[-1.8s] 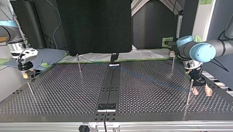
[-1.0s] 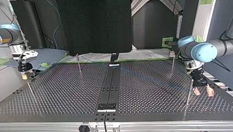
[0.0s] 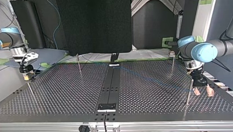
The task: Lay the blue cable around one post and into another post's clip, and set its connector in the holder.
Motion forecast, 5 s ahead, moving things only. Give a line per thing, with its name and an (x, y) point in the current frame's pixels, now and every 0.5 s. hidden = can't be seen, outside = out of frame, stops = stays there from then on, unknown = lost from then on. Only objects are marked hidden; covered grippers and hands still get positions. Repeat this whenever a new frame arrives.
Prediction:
robot's left gripper: (202, 90) (202, 90) (202, 90) (202, 90) (203, 90) (203, 90) (203, 90) (199, 88) (199, 87) (196, 83) (196, 75)

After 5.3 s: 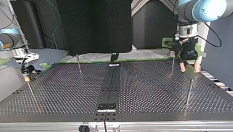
robot's left gripper: (190, 66) (173, 56) (164, 54) (156, 53) (145, 50) (133, 43) (125, 37) (119, 30) (121, 34) (125, 38) (125, 38)

